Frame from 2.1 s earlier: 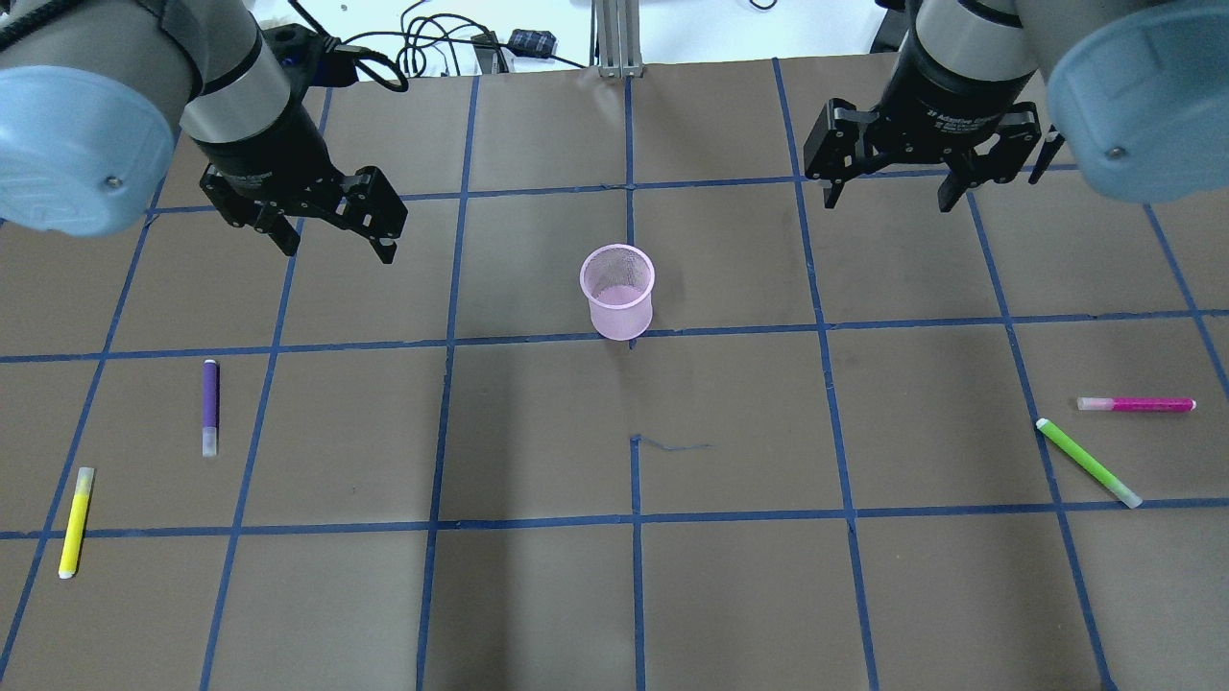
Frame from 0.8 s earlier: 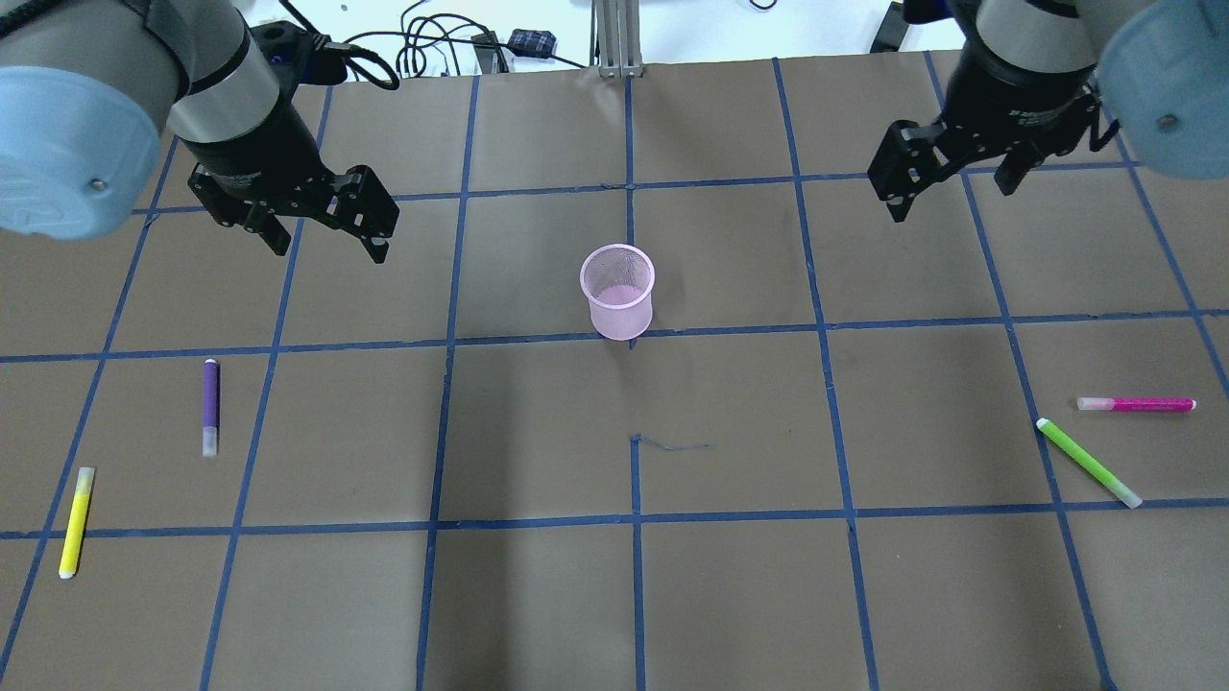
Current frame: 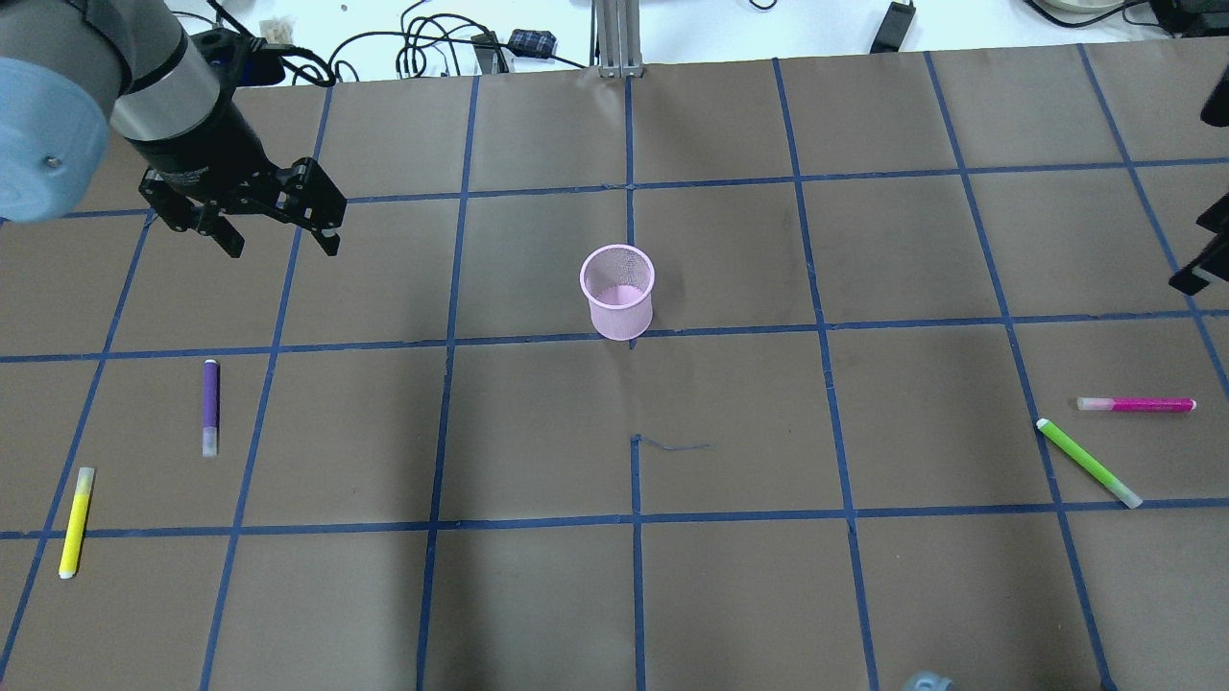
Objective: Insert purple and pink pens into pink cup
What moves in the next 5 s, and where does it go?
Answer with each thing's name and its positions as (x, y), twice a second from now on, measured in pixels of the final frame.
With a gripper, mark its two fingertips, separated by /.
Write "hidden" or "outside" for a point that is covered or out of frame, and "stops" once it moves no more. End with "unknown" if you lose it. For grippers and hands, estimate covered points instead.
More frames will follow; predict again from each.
pink pen: (1137, 405) (1137, 405) (1137, 405) (1137, 405) (1134, 399) (1131, 393) (1129, 390) (1135, 354) (1048, 264) (883, 237) (719, 210)
robot's left gripper: (248, 250)/(335, 249) (220, 246)/(308, 243) (205, 243)/(292, 240) (141, 286)/(221, 276) (133, 316)/(208, 301) (143, 327)/(213, 310) (163, 333)/(229, 315) (176, 350)/(240, 331) (178, 365)/(233, 346) (186, 370)/(233, 353) (196, 371)/(230, 359)
robot's right gripper: (1176, 283)/(1206, 228) outside/(1219, 294) (1196, 396)/(1180, 329) (1174, 412)/(1155, 344) (1159, 421)/(1141, 359) (1148, 409)/(1137, 371) (1142, 396)/(1138, 381) (1161, 365)/(1157, 349) (1058, 266)/(1055, 250) (850, 218)/(849, 202) (718, 213)/(717, 195)

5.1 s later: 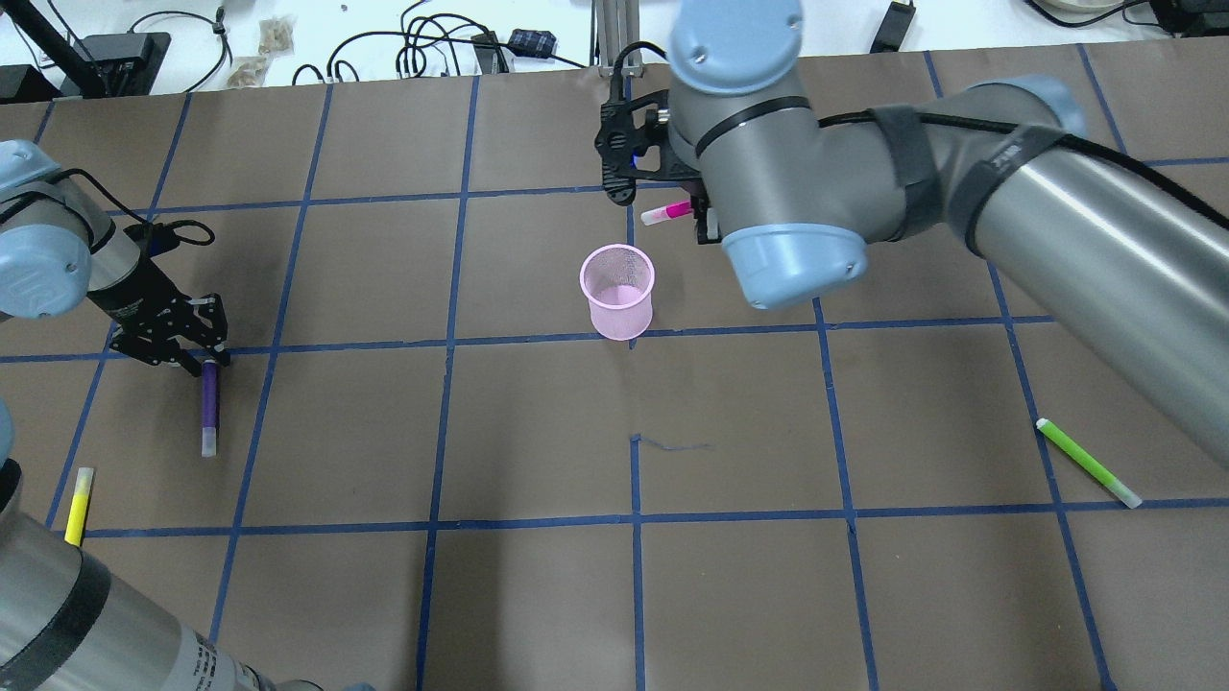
pink pen: (693, 205) hidden hidden hidden hidden (626, 288) stops
purple pen: (209, 407) (213, 372) (216, 337) (244, 301) (277, 266) (349, 235) (482, 223) (556, 234) (586, 230) (597, 248) (598, 267)
robot's left gripper: (199, 371)/(228, 360) (205, 364)/(216, 360) (201, 305)/(213, 301) (209, 261)/(222, 258) (225, 230)/(239, 227) (328, 180)/(341, 177) (469, 172)/(481, 167) (528, 189)/(539, 182) (558, 180)/(569, 173) (569, 204)/(580, 198) (588, 217)/(599, 212)
robot's right gripper: (706, 214)/(705, 196) (656, 229)/(653, 212) (645, 260)/(640, 245) (647, 271)/(636, 235) (696, 231)/(684, 158) (804, 177)/(815, 98) (875, 161)/(933, 90) (852, 179)/(953, 146) (830, 160)/(943, 140) (820, 137)/(931, 128) (817, 139)/(927, 135)

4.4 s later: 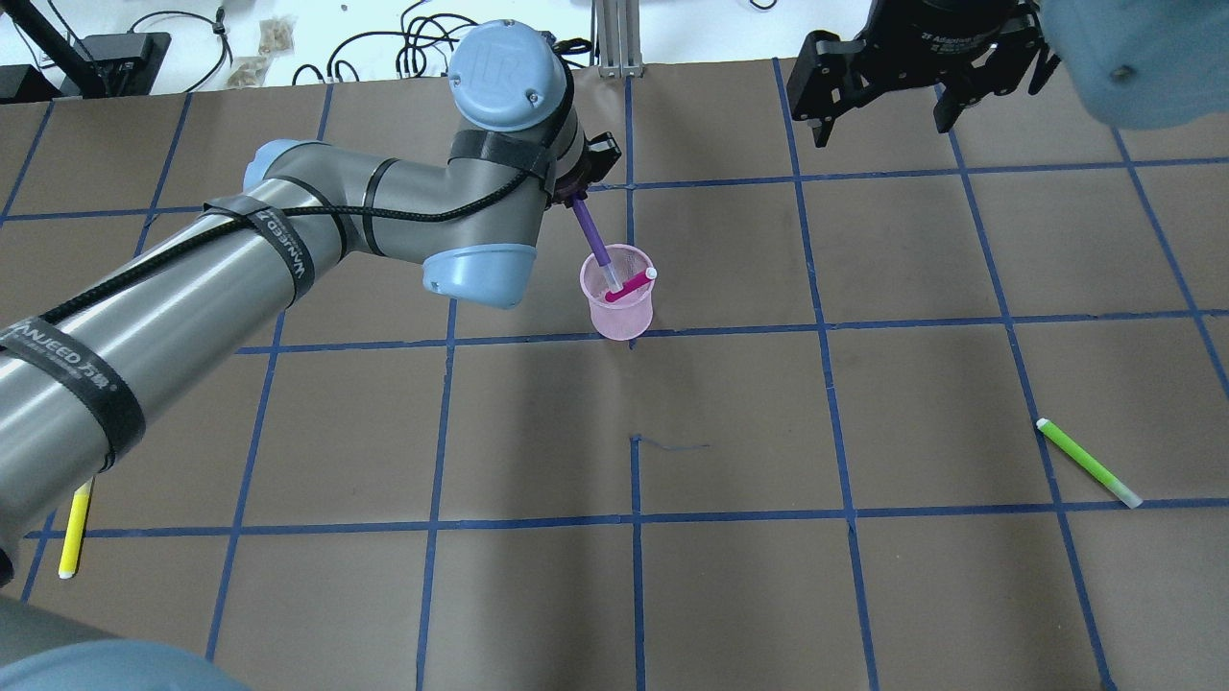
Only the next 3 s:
purple pen: (597, 244) (598, 263) (599, 280) stops
robot's left gripper: (568, 197)/(579, 191) (584, 216)/(596, 210) (586, 218)/(609, 207) (556, 216)/(620, 184) (483, 204)/(555, 180) (362, 207)/(442, 199) (283, 247)/(370, 246)
robot's right gripper: (822, 138)/(935, 125) (817, 138)/(927, 134) (818, 142)/(928, 138) (821, 140)/(930, 136) (848, 131)/(959, 129) (849, 134)/(958, 135) (841, 154)/(950, 157)

